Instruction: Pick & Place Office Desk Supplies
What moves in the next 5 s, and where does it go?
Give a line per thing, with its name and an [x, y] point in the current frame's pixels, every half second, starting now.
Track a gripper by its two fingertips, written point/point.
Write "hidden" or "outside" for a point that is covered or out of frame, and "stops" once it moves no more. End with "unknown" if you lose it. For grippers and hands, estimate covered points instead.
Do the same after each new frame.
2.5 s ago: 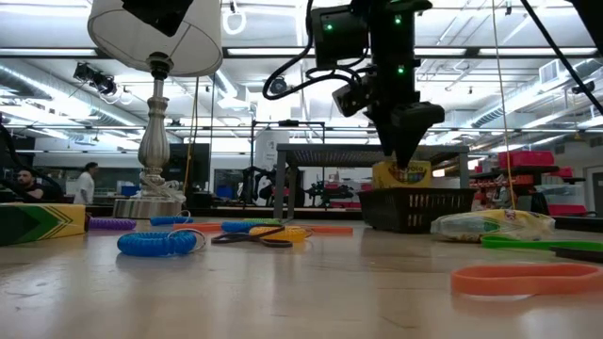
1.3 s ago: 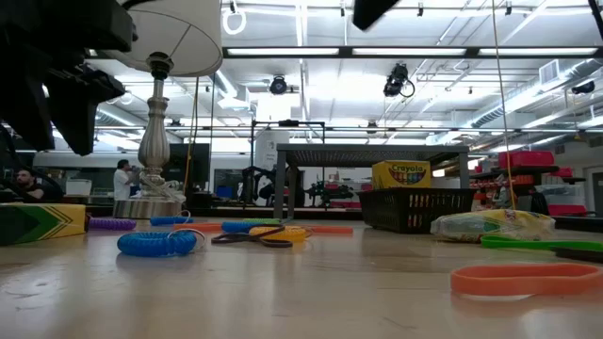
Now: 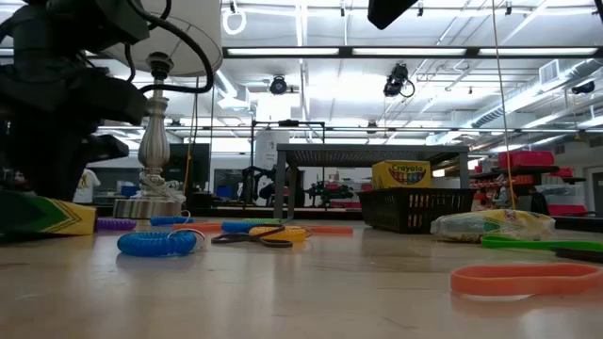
yellow and green Crayola 24 crayon box: [33, 216] [138, 166] [190, 133] [198, 127] [213, 118] [224, 119] [236, 89] [250, 32] [245, 8] [236, 2] [234, 2]
robot's left gripper: [66, 217]/[65, 217] [175, 127]/[175, 127] [184, 96]/[184, 96] [188, 89]/[188, 89] [201, 75]/[201, 75] [206, 67]/[205, 67] [192, 12]/[185, 5] [189, 11]/outside [198, 25]/outside [209, 4]/outside [246, 4]/outside
robot's right gripper: outside/[378, 21] outside/[333, 25] [215, 55]/[239, 86] [210, 84]/[236, 104] [204, 81]/[228, 103] [210, 86]/[219, 94] [229, 96]/[238, 102] outside outside outside outside

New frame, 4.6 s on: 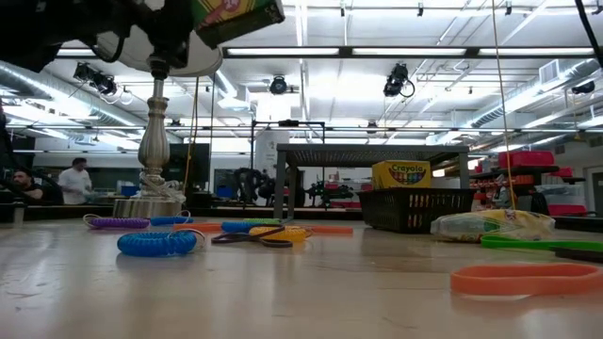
yellow and green Crayola 24 crayon box: [235, 2] [234, 2] [246, 16] [275, 51] [305, 87] [319, 86] [334, 85] [368, 93] [410, 129] [414, 175] [410, 191]
robot's left gripper: outside outside [241, 41]/[233, 28] [259, 84]/[254, 74] [310, 100]/[308, 90] [324, 96]/[322, 87] [324, 96]/[321, 80] [320, 109]/[296, 61] [323, 93]/[295, 40] [323, 93]/[295, 39] [324, 89]/[297, 34]
robot's right gripper: outside outside outside outside/[305, 6] [316, 22]/[313, 55] [317, 57]/[315, 72] [325, 62]/[324, 69] [383, 84]/[379, 87] [412, 115]/[408, 114] [413, 167]/[409, 165] [403, 186]/[401, 183]

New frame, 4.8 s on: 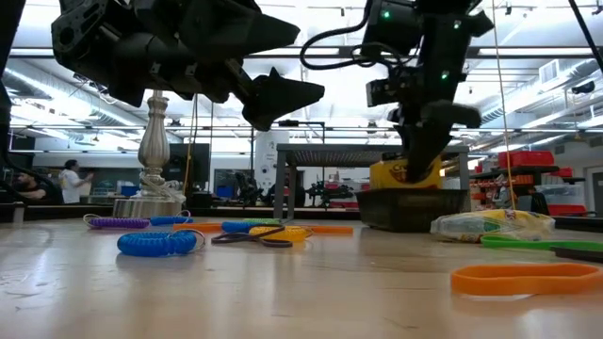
robot's left gripper: [324, 90]/[297, 35] [324, 87]/[294, 31] [324, 87]/[294, 31] [324, 87]/[293, 30] [323, 86]/[291, 27] [323, 84]/[292, 26] [323, 84]/[292, 26] [322, 83]/[289, 22] [322, 84]/[289, 22] [322, 84]/[289, 23] [321, 89]/[287, 30]
robot's right gripper: [407, 186]/[403, 184] [409, 189]/[406, 179] [405, 173]/[405, 161] [404, 145]/[406, 138] [412, 145]/[410, 141] [427, 167]/[427, 167] [407, 171]/[407, 171] [408, 174]/[408, 174] [418, 194]/[415, 191] [420, 187]/[413, 183] [438, 172]/[428, 173]

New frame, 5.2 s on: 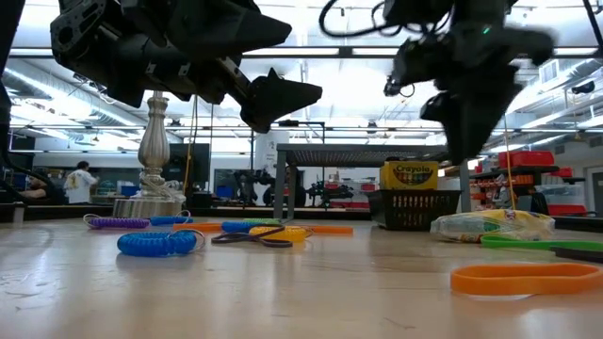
clear and yellow plastic packet: [493, 226] [493, 226] [496, 227] [464, 210] [416, 172] [416, 184] [415, 205] stops
robot's left gripper: [321, 91]/[287, 33] [322, 88]/[288, 29] [322, 84]/[287, 24] [322, 84]/[287, 24] [322, 82]/[284, 21] [321, 82]/[284, 21] [322, 82]/[284, 21] [271, 18]/outside [173, 29]/outside [161, 76]/[126, 35] [162, 76]/[128, 35]
robot's right gripper: [473, 158]/[458, 166] [491, 188]/[472, 191] [496, 239]/[475, 236] [458, 207]/[455, 206] [411, 177]/[410, 176] [413, 187]/[409, 183] [405, 181]/[399, 173] [369, 119]/[355, 126] [302, 109]/[296, 124] [322, 211]/[305, 204] [301, 240]/[283, 228]

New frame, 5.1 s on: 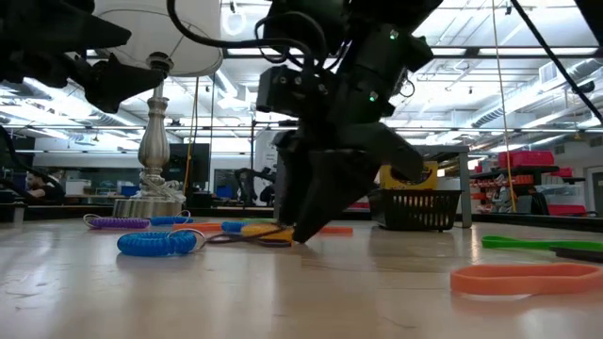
yellow spiral coil keychain: [271, 233] [305, 221] [363, 187] hidden hidden hidden hidden [105, 30] [118, 36] [130, 54] [140, 63]
robot's left gripper: [162, 77]/[128, 37] [162, 77]/[128, 37] [162, 77]/[128, 37] [162, 77]/[128, 37] [163, 75]/[131, 35] [163, 71]/[127, 27] outside [132, 34]/outside [147, 57]/[122, 14] [143, 46]/[141, 43] [147, 58]/[145, 55]
robot's right gripper: [299, 244]/[283, 233] [338, 235]/[338, 234] [354, 153]/[354, 153] outside outside outside outside [134, 31]/[134, 31] [138, 27]/[138, 27] [115, 20]/[119, 16] outside

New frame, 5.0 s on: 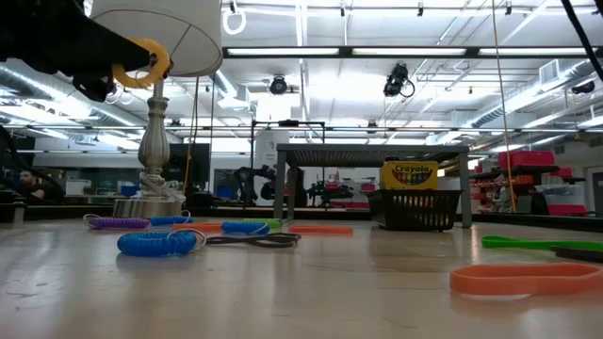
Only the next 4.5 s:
yellow spiral coil keychain: [140, 63] [146, 49] [147, 37] [146, 36] hidden hidden hidden hidden hidden [75, 235]
blue spiral coil keychain: [159, 243] [159, 243] [159, 243] [159, 243] [159, 243] [159, 243] [159, 243] [171, 241] [186, 238] [186, 238]
black slotted plastic basket: hidden hidden hidden hidden hidden hidden hidden hidden [95, 190] [80, 203]
robot's left gripper: [147, 58]/[145, 55] [152, 42]/[151, 39] [152, 29]/[150, 26] [152, 29]/[150, 26] outside outside outside [70, 212]/[65, 213] [98, 202]/[87, 205] [137, 106]/[92, 87]
robot's right gripper: outside outside outside outside [110, 17]/[110, 17] [262, 89]/[262, 89] [278, 97]/[278, 97] [285, 98]/[285, 98] [289, 100]/[289, 100] [297, 102]/[297, 102]

